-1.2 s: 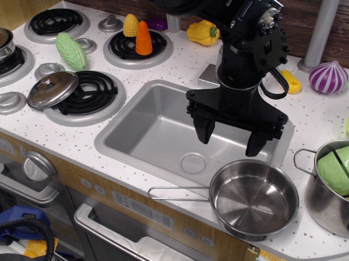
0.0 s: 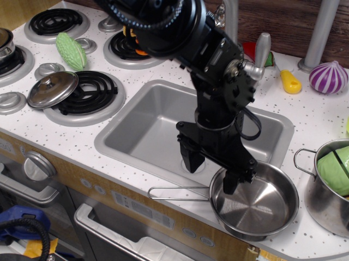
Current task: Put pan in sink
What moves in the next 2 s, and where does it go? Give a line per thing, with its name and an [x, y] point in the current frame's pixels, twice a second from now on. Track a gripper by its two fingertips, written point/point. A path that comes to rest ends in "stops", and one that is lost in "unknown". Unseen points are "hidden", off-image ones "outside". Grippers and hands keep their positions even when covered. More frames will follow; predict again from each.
steel pan with wire handle: [251, 200] [247, 199] [244, 194] [208, 152] [187, 127]
black robot gripper: [191, 172]/[229, 194] [193, 179]/[216, 198] [203, 192]/[209, 197] [177, 146]/[183, 150] [161, 119]/[167, 122]

